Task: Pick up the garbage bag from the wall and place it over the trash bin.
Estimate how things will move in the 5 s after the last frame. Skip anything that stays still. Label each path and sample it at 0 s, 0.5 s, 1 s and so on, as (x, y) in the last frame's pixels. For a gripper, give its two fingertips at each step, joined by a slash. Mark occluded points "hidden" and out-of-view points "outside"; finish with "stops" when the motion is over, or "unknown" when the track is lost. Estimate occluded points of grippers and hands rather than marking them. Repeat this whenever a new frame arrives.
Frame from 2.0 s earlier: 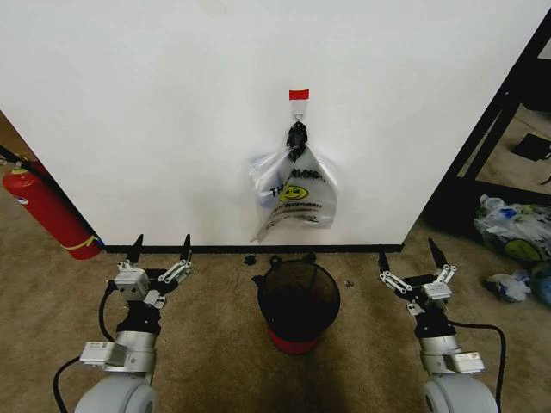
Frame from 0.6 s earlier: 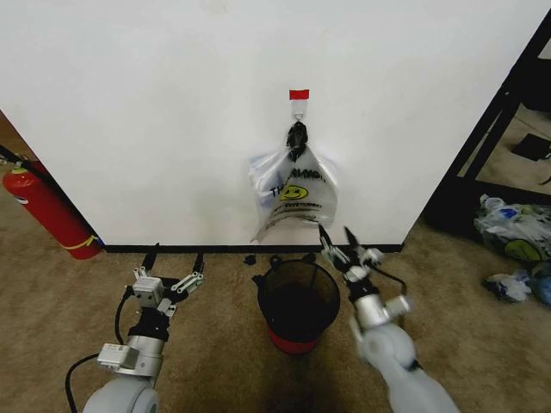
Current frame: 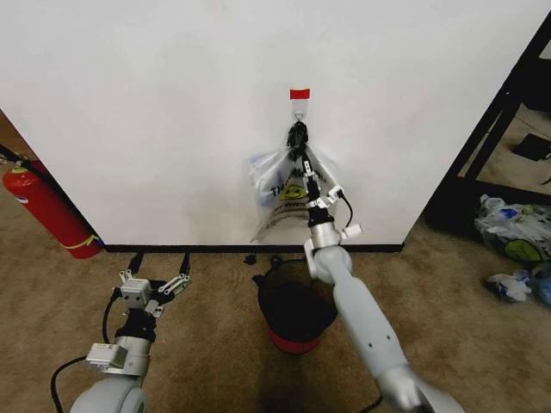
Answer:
clear plastic bag with blue handles: (294, 189) (294, 189) (294, 189) (295, 190) (295, 192) (299, 192) (309, 217) (318, 228) (322, 231) (316, 212) (305, 215)
robot's left gripper: (146, 249)/(187, 252) (144, 250)/(184, 251) (143, 251)/(183, 253) (145, 252)/(185, 254) (146, 251)/(185, 253) (147, 249)/(187, 251) (147, 250)/(187, 252) (147, 250)/(187, 252) (148, 250)/(188, 252) (173, 235)/(210, 240) (219, 187)/(252, 197)
robot's right gripper: (308, 166)/(307, 156) (299, 163)/(297, 155) (297, 160)/(295, 155) (300, 156)/(300, 156) (305, 188)/(305, 188) (323, 232)/(323, 232) (344, 261)/(344, 261) (351, 289)/(351, 289) (354, 298)/(354, 298) (351, 229)/(350, 229) (340, 228)/(339, 228)

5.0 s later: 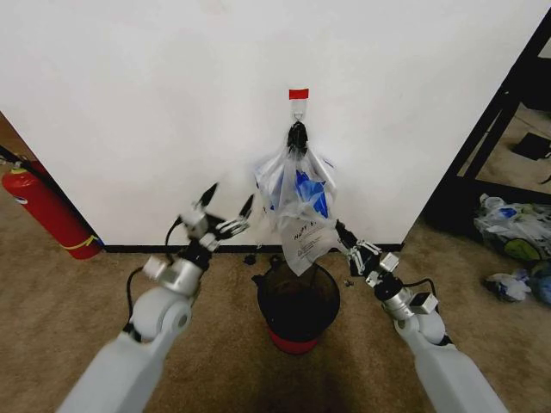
clear plastic bag with blue handles: (305, 215) (305, 213) (304, 212) (304, 211) (303, 209) (302, 211) (300, 212) (296, 211) (293, 209) stops
robot's left gripper: (219, 187)/(252, 197) (295, 185)/(327, 204) (302, 184)/(331, 201) (297, 198)/(321, 218) (294, 194)/(305, 202) (293, 201)/(294, 201) (289, 200)/(289, 200) (279, 202)/(279, 202) stops
robot's right gripper: (340, 228)/(339, 228) (334, 233)/(334, 233) (331, 236)/(331, 237) (328, 236)/(328, 237) (328, 237)/(327, 237) (331, 239)/(331, 240) (337, 263)/(334, 269) (338, 210)/(320, 224) (310, 192)/(291, 202) (289, 199)/(279, 208) (291, 199)/(279, 211)

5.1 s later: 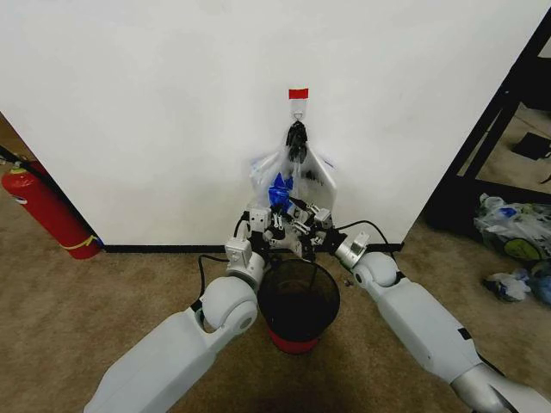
clear plastic bag with blue handles: (290, 209) (292, 211) (292, 215) (290, 226) (288, 237) (289, 243) (291, 251) (294, 274) (296, 289) (302, 312) (303, 315)
robot's left gripper: (278, 203)/(278, 203) (275, 203)/(275, 203) (264, 197)/(264, 197) (241, 226)/(242, 226) (239, 240)/(239, 240) (238, 242)/(238, 242) (237, 240)/(237, 240) (247, 266)/(247, 266) (256, 300)/(256, 300) (255, 319)/(255, 319) (251, 323)/(251, 323)
robot's right gripper: (290, 200)/(281, 208) (292, 205)/(292, 205) (316, 191)/(316, 191) (328, 242)/(328, 242) (338, 258)/(337, 258) (343, 270)/(343, 271) (348, 250)/(348, 250) (344, 285)/(344, 286) (349, 311)/(349, 311) (352, 366)/(352, 366) (356, 357)/(356, 357)

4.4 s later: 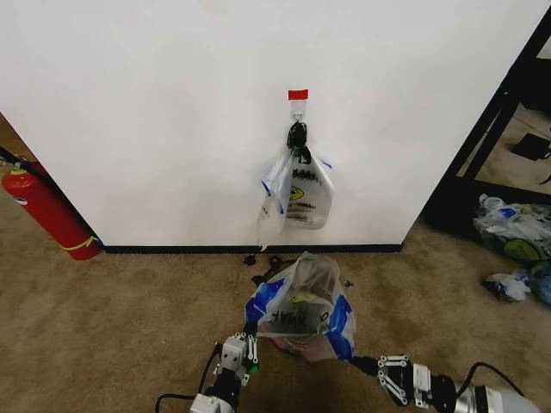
robot's left gripper: (256, 317)/(257, 317) (252, 324)/(252, 324) (246, 321)/(246, 321) (254, 323)/(255, 323) stops
robot's right gripper: (353, 361)/(353, 361) (354, 360)/(354, 360) (365, 342)/(365, 342) (368, 362)/(367, 368) (366, 344)/(363, 376) (378, 330)/(373, 377) (377, 333)/(363, 351) (372, 345)/(360, 358) (382, 343)/(366, 364) (367, 327)/(352, 339) (363, 324)/(359, 330)

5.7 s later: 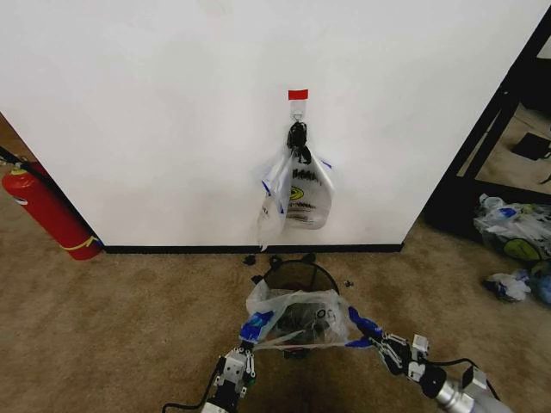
clear plastic bag with blue handles: (304, 320) (305, 315) (304, 314) (304, 316) (304, 319) (304, 320) (304, 321) (303, 321) (306, 322) (310, 320) (315, 313)
robot's left gripper: (252, 333)/(252, 333) (254, 328)/(254, 328) (253, 334)/(253, 334) (254, 334)/(260, 336) (258, 334)/(278, 355) (250, 314)/(277, 350) (251, 252)/(276, 273) (262, 263)/(287, 280) (277, 264)/(296, 275) (281, 270)/(286, 273) (264, 280)/(265, 280)
robot's right gripper: (361, 327)/(361, 327) (369, 302)/(369, 303) (360, 295)/(360, 295) (363, 293)/(358, 294) (380, 284)/(366, 300) (381, 281)/(364, 301) (364, 281)/(359, 325) (359, 302)/(358, 353) (351, 320)/(350, 375) (355, 325)/(355, 382) (360, 315)/(360, 370)

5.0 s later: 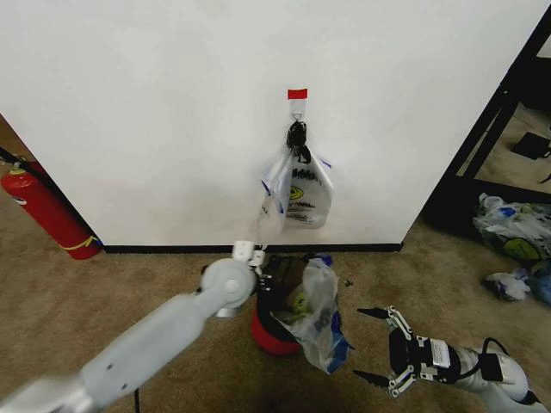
clear plastic bag with blue handles: (315, 313) (313, 316) (315, 326) (313, 324) (313, 324) (313, 324) (312, 320) (306, 314) (303, 312) (307, 312) (311, 311)
black mesh trash bin with red base: (290, 305) (290, 309) (296, 318) (292, 316) stops
robot's left gripper: (264, 280)/(265, 280) (255, 296)/(255, 295) (258, 301)/(262, 300) (246, 271)/(270, 271) (305, 277)/(341, 286) (301, 298)/(325, 305) (303, 311)/(307, 312) (275, 314)/(275, 314) (266, 327)/(266, 327) (284, 334)/(284, 334) (285, 332)/(285, 332)
robot's right gripper: (360, 315)/(360, 370) (364, 299)/(361, 350) (378, 273)/(369, 316) (390, 259)/(376, 290) (407, 253)/(379, 267) (404, 256)/(376, 270) (398, 259)/(370, 274) (383, 270)/(359, 285) (353, 283)/(333, 291) (340, 290)/(322, 299) (342, 284)/(323, 287)

